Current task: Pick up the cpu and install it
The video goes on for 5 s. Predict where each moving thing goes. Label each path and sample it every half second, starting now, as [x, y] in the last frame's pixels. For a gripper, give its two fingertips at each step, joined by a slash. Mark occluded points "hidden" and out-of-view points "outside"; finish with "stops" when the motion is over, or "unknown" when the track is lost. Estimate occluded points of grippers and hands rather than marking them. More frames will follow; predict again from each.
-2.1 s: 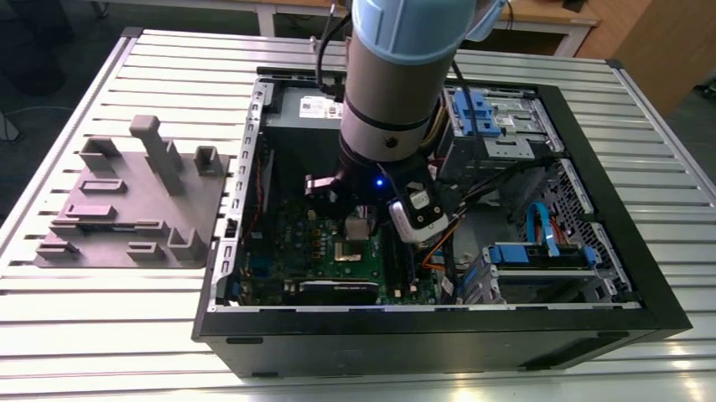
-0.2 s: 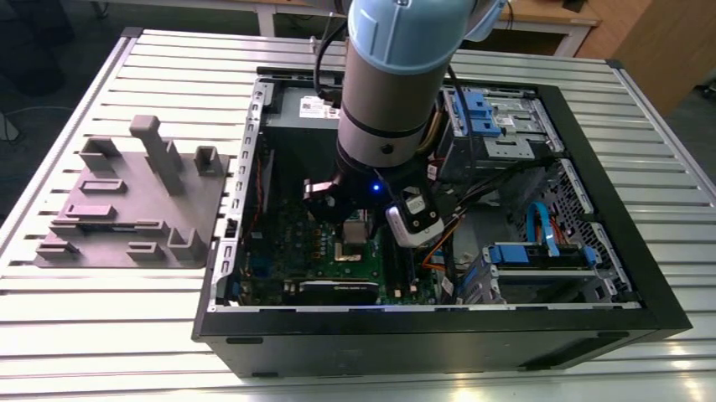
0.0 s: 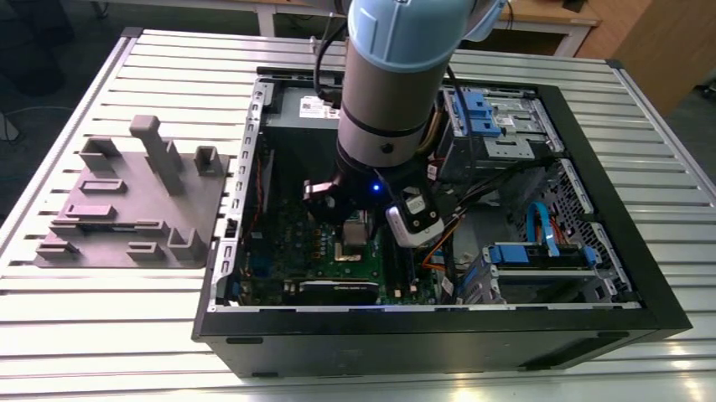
square silver CPU: [355, 232] [354, 234] [353, 237] [351, 239] [350, 241] stops
gripper: [373, 237]/[345, 238] [373, 240]/[345, 240] [372, 242]/[344, 242] [370, 244]/[343, 245] [368, 246]/[341, 247] stops

